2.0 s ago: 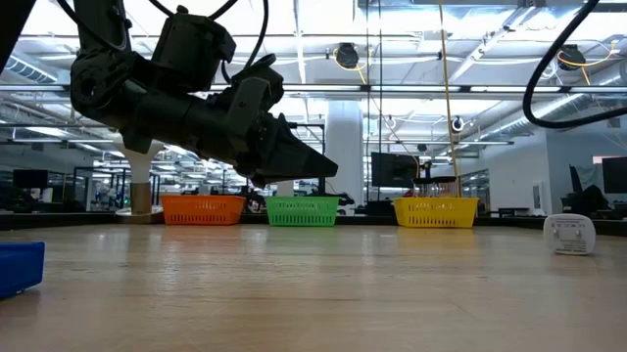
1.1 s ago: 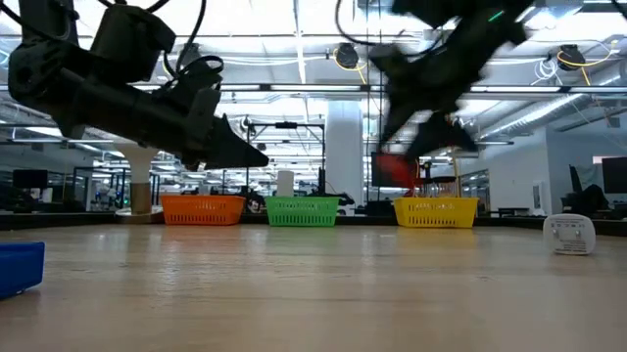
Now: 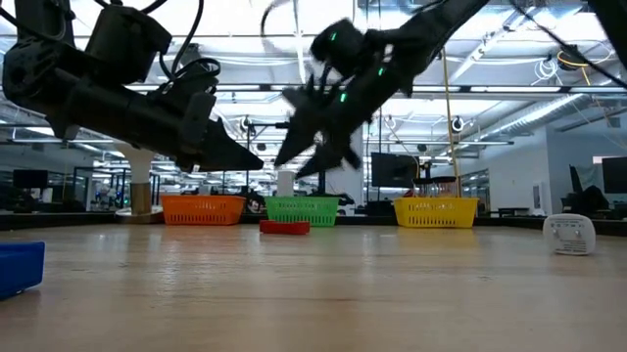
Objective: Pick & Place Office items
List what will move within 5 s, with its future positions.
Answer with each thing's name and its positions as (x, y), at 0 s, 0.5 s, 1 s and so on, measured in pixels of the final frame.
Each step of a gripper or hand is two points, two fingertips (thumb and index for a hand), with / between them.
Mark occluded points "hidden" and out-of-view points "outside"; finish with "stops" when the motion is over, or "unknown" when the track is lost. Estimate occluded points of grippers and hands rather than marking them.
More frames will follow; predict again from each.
red stapler: (284, 227) (284, 227) (284, 227) (284, 227) (284, 227) (267, 218) (226, 197) (201, 185) hidden hidden hidden
robot's left gripper: (263, 163)/(263, 163) (283, 133)/(283, 132) (269, 163)/(268, 162) (272, 192)/(268, 190) (298, 223)/(287, 227) (281, 227)/(280, 229) (222, 170)/(231, 172) (194, 192)/(204, 196) (189, 195)/(203, 201) (191, 196)/(200, 200) (225, 182)/(225, 182)
robot's right gripper: (276, 172)/(294, 185) (360, 161)/(360, 161) (391, 137)/(391, 137) (401, 142)/(401, 142) (402, 147)/(402, 147) (403, 150)/(403, 150) (403, 150)/(403, 150) (401, 145)/(401, 145) stops

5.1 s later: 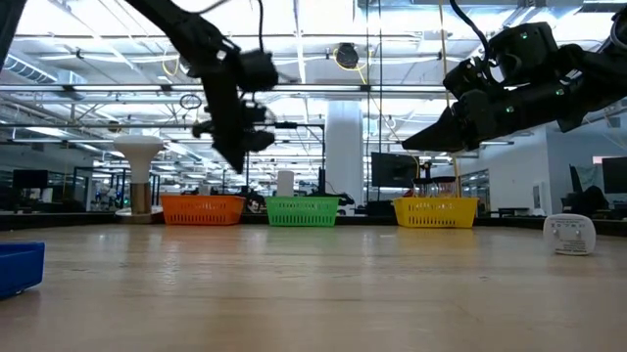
robot's left gripper: (241, 174)/(242, 174) (272, 150)/(272, 150) (266, 131)/(267, 130) (216, 113)/(216, 112) outside outside outside outside outside outside outside
robot's right gripper: (401, 144)/(401, 144) (401, 145)/(401, 145) (398, 133)/(398, 133) (396, 119)/(396, 119) (397, 125)/(397, 125) (404, 106)/(404, 106) (415, 85)/(415, 85) (420, 78)/(420, 78) stops

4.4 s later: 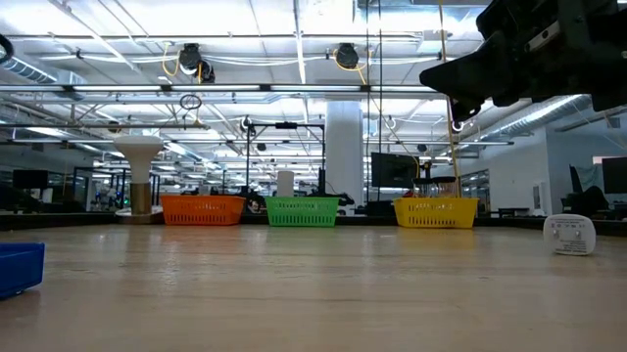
small pink container with clear lid: hidden hidden hidden hidden hidden (276, 174) (322, 175) (355, 194) (358, 194) (362, 197) (362, 203)
robot's left gripper: outside outside outside outside (117, 128)/(129, 116) (266, 174)/(280, 173) (328, 158)/(336, 154) (352, 196)/(361, 194) (352, 194)/(361, 195) (350, 196)/(361, 197) (312, 195)/(327, 197)
robot's right gripper: (422, 74)/(422, 74) (422, 74)/(422, 74) (422, 74)/(422, 74) (422, 74)/(422, 74) (427, 69)/(427, 69) (425, 79)/(425, 79) (401, 107)/(401, 107) (380, 150)/(385, 157) (349, 188)/(368, 198) (343, 195)/(353, 202) (352, 202)/(361, 206)

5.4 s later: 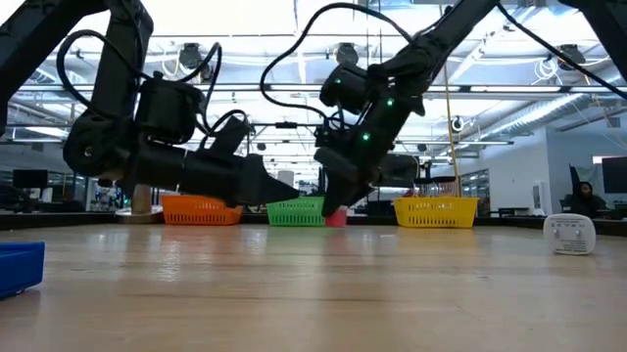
small pink container with clear lid: (336, 213) (338, 217) (341, 218) (341, 218) (336, 203) (329, 184) (318, 184) hidden hidden hidden hidden
human hand: outside outside outside outside outside outside outside outside (593, 127)/(555, 45) (586, 127)/(535, 34) outside
robot's left gripper: (292, 192)/(299, 191) (292, 195)/(294, 194) (284, 199)/(285, 199) stops
robot's right gripper: (328, 217)/(336, 217) (326, 217)/(338, 216) (335, 215)/(344, 214) (332, 215)/(339, 215) (334, 214)/(340, 214) (320, 157)/(327, 160) (313, 177)/(320, 179) (316, 200)/(323, 201) (313, 201)/(321, 202) (309, 197)/(319, 199) (314, 145)/(316, 146)

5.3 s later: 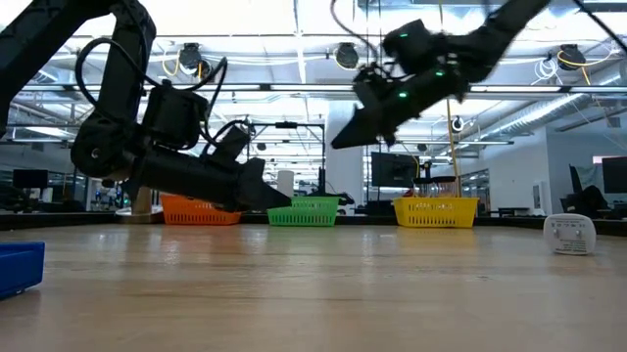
hourglass with blue sand: hidden hidden hidden hidden hidden hidden hidden hidden hidden (128, 180) (222, 188)
robot's left gripper: (290, 201)/(291, 201) (309, 193)/(310, 192) (236, 137)/(236, 137) (64, 129)/(63, 125) (15, 145)/outside outside outside outside outside (125, 156)/(105, 157) (220, 182)/(203, 184)
robot's right gripper: (331, 145)/(331, 146) (369, 157)/(369, 157) (370, 152)/(370, 152) (364, 138)/(364, 138) (364, 138)/(364, 138) (364, 138)/(364, 138) (364, 137)/(364, 137) (364, 137)/(364, 137) (364, 137)/(364, 137) (372, 123)/(372, 123) (384, 126)/(384, 126)

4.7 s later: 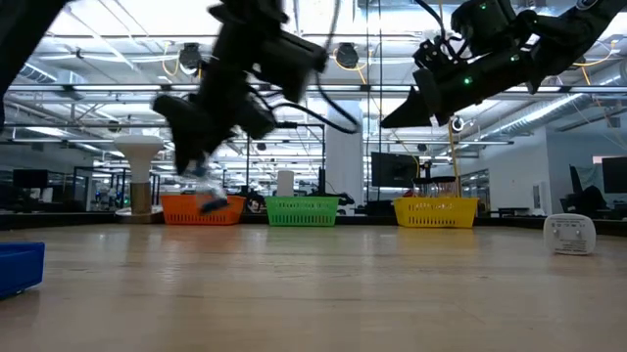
hourglass with blue sand: (203, 177) (234, 195) (238, 195) (242, 196) (244, 197) (247, 197) (306, 173) (341, 184) (377, 194) stops
robot's left gripper: (184, 166)/(167, 168) (219, 182)/(202, 184) (220, 182)/(202, 185) (192, 149)/(184, 150) (225, 188)/(229, 183) (252, 185)/(265, 179) (320, 172)/(329, 167) (400, 189)/(411, 184) (393, 192)/(405, 186) (301, 186)/(302, 181) (276, 175)/(277, 172)

